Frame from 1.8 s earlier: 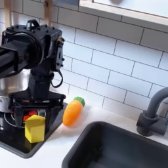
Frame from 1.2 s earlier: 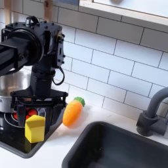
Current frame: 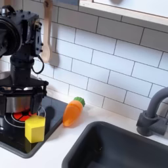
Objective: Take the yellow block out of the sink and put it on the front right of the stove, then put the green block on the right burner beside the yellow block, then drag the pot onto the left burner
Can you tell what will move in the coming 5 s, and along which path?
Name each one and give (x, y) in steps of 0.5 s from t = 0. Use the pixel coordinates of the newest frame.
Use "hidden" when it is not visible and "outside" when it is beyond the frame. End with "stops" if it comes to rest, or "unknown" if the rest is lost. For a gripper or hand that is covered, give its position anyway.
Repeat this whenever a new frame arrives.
steel pot: (16, 92) (16, 92) (16, 92) (16, 91) (17, 89) (17, 89) (17, 89) (17, 89) (17, 89) (17, 89) (18, 88)
gripper: (17, 107) (8, 103) outside outside outside outside outside outside outside outside outside

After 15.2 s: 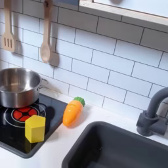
green block: hidden hidden hidden hidden hidden hidden hidden hidden hidden (2, 124) (4, 113)
gripper: outside outside outside outside outside outside outside outside outside outside (3, 108)

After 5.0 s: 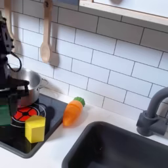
green block: (4, 113) (7, 107) (13, 107) (18, 110) (25, 112) (31, 112) (36, 109) (35, 109) (33, 109) (31, 112) (30, 115)
gripper: (3, 108) (7, 101) (14, 102) (17, 105) (24, 108) (33, 110) (36, 106) (36, 105) (32, 105) (31, 109) (29, 112)

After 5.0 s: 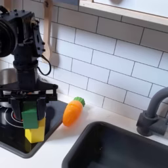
green block: (30, 115) (31, 113) (35, 112) (36, 114) (36, 114) (34, 114) stops
gripper: (29, 112) (30, 107) (33, 108) (35, 110) (35, 111) (34, 110) (32, 114) (32, 114) (34, 111) (35, 110) (35, 113)

